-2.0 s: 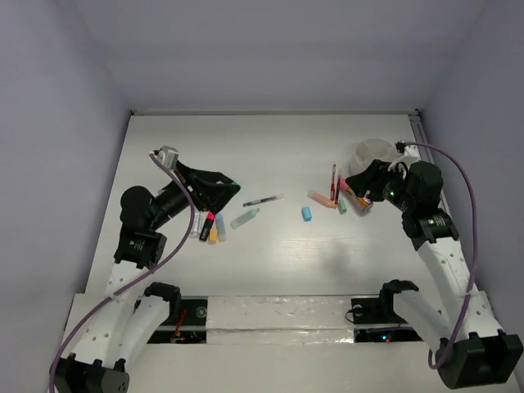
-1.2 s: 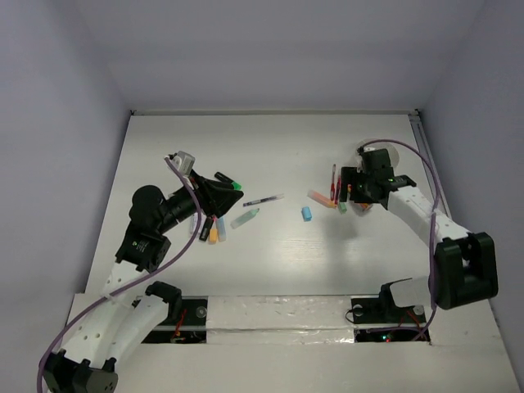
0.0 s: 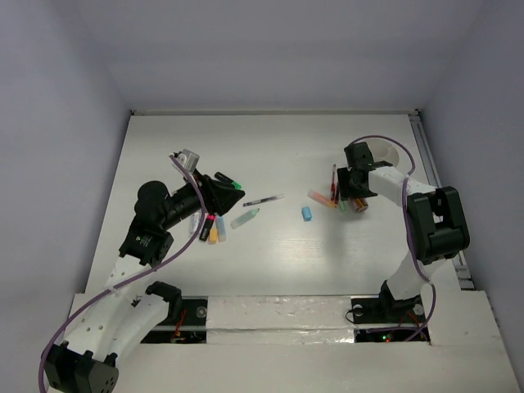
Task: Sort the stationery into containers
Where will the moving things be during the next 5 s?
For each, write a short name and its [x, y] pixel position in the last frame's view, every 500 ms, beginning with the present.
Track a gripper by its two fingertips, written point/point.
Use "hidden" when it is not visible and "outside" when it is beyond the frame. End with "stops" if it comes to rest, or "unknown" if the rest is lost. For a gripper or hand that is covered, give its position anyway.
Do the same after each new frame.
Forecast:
pink-capped tube of colored pens: [354, 193] [349, 192] [315, 179] [293, 172] [289, 170] [285, 174] [284, 174] [280, 184] [288, 199] [288, 199] [296, 183]
robot's left gripper: [235, 186]/[243, 191] [235, 186]/[244, 191] [241, 187]/[250, 191] [271, 195]/[284, 202] [274, 191]/[291, 199] [279, 188]/[294, 197] [286, 192]/[296, 198] [280, 201]/[289, 207] [285, 215]/[294, 224] [285, 214]/[294, 224] [267, 199]/[289, 216]
robot's right gripper: [348, 198]/[365, 196] [350, 197]/[364, 195] [320, 171]/[333, 169] [288, 175]/[294, 175] [284, 175]/[287, 175] [279, 180]/[283, 181] [280, 180]/[283, 180] [285, 177]/[299, 170] [279, 186]/[292, 179] [281, 186]/[288, 183] [292, 168]/[300, 166]

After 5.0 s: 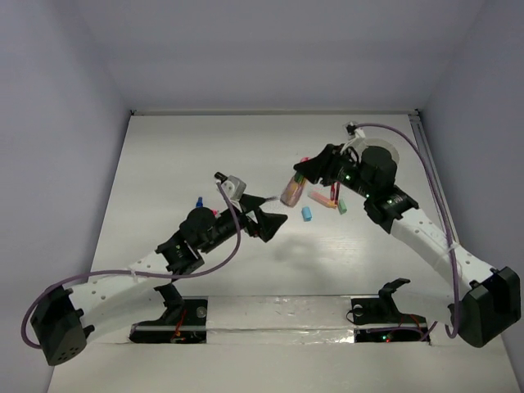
pink-capped tube of colored pens: [296, 182] [353, 151] [380, 139] [382, 145] [380, 153] stops
black highlighter with green cap: [228, 182] [228, 182] [228, 182] [228, 182] [228, 182] [228, 182] [228, 182] [228, 182] [228, 181] [229, 179] [265, 169]
robot's left gripper: [264, 199]/[286, 215] [210, 195]/[236, 198] [208, 201]/[235, 203] [210, 201]/[237, 203] [210, 201]/[237, 203] [210, 201]/[238, 203] [209, 201]/[237, 202] [199, 202]/[225, 199] [191, 198]/[214, 194] stops
robot's right gripper: [296, 163]/[304, 163] [370, 125]/[383, 131] [391, 118]/[404, 124] [390, 122]/[402, 127] [386, 131]/[399, 135] [377, 125]/[399, 132] [301, 146]/[301, 146] [243, 184]/[246, 183] [214, 174]/[227, 163] [220, 180]/[230, 172] [221, 173]/[226, 170]

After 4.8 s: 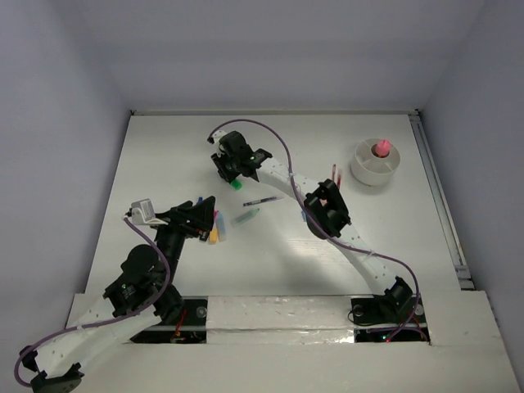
black highlighter with green cap: [230, 179] [317, 156] [401, 136] hidden hidden hidden hidden [312, 187] [305, 189] [304, 194] [307, 198]
robot's left gripper: [191, 201]/[213, 196] [200, 200]/[223, 196] [232, 196]/[257, 200] [234, 197]/[258, 203] [235, 197]/[259, 203] [252, 199]/[272, 207] [292, 191]/[307, 200] [299, 191]/[313, 199] [305, 192]/[313, 195] [304, 196]/[308, 198] [312, 212]/[314, 215]
robot's right gripper: [221, 176]/[225, 173] [241, 134]/[247, 132] [409, 119]/[415, 124] [414, 136]/[419, 141] [411, 139]/[417, 143] [410, 131]/[416, 135] [330, 159]/[334, 160] [306, 175]/[310, 176] [297, 180]/[301, 180] [297, 184]/[306, 183] [295, 193]/[304, 186]

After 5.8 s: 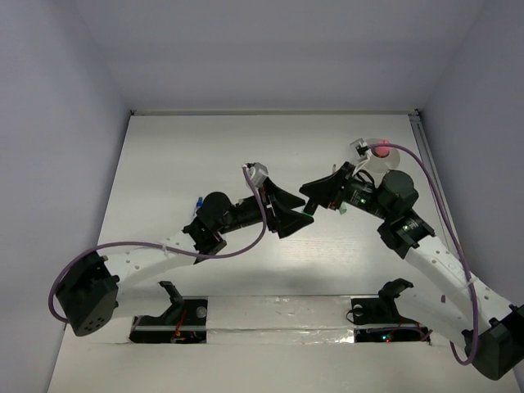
black highlighter with green cap: [312, 205] [338, 165] [405, 148] [404, 151] hidden hidden [390, 166] stops
robot's left gripper: [305, 201]/[313, 218] [275, 194]/[294, 213] [249, 200]/[274, 213] [249, 199]/[274, 212] [249, 199]/[274, 213] [249, 199]/[274, 213] [248, 198]/[271, 210] [200, 171]/[225, 178] [169, 184]/[199, 187] [175, 192]/[205, 195] [172, 192]/[202, 196]
robot's right gripper: [299, 189]/[301, 187] [339, 143]/[341, 143] [418, 130]/[420, 132] [416, 134]/[418, 135] [410, 135]/[412, 137] [402, 127]/[419, 136] [332, 132]/[332, 132] [235, 199]/[236, 199] [197, 210]/[205, 206] [205, 216]/[214, 213] [202, 214]/[213, 210]

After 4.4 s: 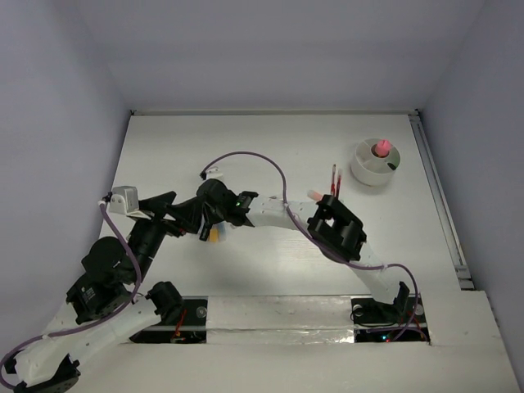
black highlighter with pink cap: [207, 226] [207, 226] [211, 226] [216, 226] [236, 202] [243, 199] [244, 203] [244, 203] [248, 204] [256, 203] [263, 202]
small orange cap: [214, 236] [215, 236] [229, 237] [234, 240] [234, 240] [234, 240] [234, 240] [234, 240] [234, 240] hidden hidden
clear bottle with blue cap: [196, 218] hidden hidden [191, 215] [197, 216] [201, 216] hidden hidden hidden hidden [211, 216]
robot's left gripper: [176, 191]/[206, 195] [172, 192]/[201, 196] [173, 192]/[202, 196] [178, 195]/[203, 197] [223, 211]/[234, 212] [240, 207]/[254, 210] [239, 206]/[249, 207] [246, 205]/[249, 206] [254, 212]/[257, 214] [265, 223]/[267, 225] [265, 221]/[269, 227]
robot's right gripper: [206, 215]/[214, 212] [203, 215]/[214, 211] [205, 213]/[211, 211] [210, 211]/[216, 210] [235, 169]/[242, 169] [237, 179]/[243, 178] [241, 177]/[246, 177] [237, 179]/[242, 178] [254, 182]/[267, 174] [250, 210]/[255, 195] [252, 205]/[252, 202]

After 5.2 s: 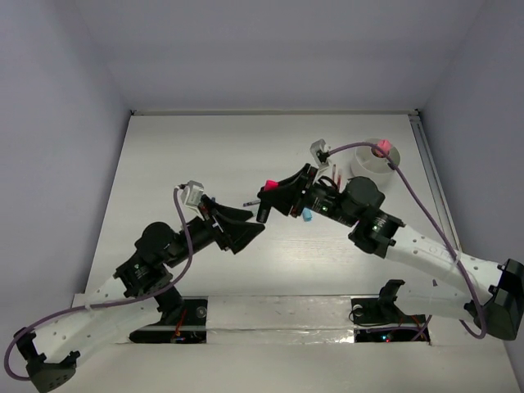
black highlighter with pink cap: [266, 201] hidden hidden hidden hidden hidden hidden hidden [392, 161] stops
robot's left gripper: [252, 213]/[263, 224] [216, 205]/[235, 216] [197, 210]/[219, 224] [193, 207]/[218, 221] [196, 201]/[221, 215] [198, 202]/[223, 217] [197, 201]/[222, 216] [173, 198]/[197, 201] [165, 197]/[188, 198] stops
robot's right gripper: [259, 189]/[261, 186] [372, 122]/[377, 124] [418, 133]/[422, 136] [410, 128]/[415, 130] [405, 133]/[409, 135] [401, 133]/[412, 138] [395, 125]/[410, 133] [257, 152]/[265, 151] [201, 203]/[221, 197] [203, 212]/[223, 208] [205, 212]/[219, 211]

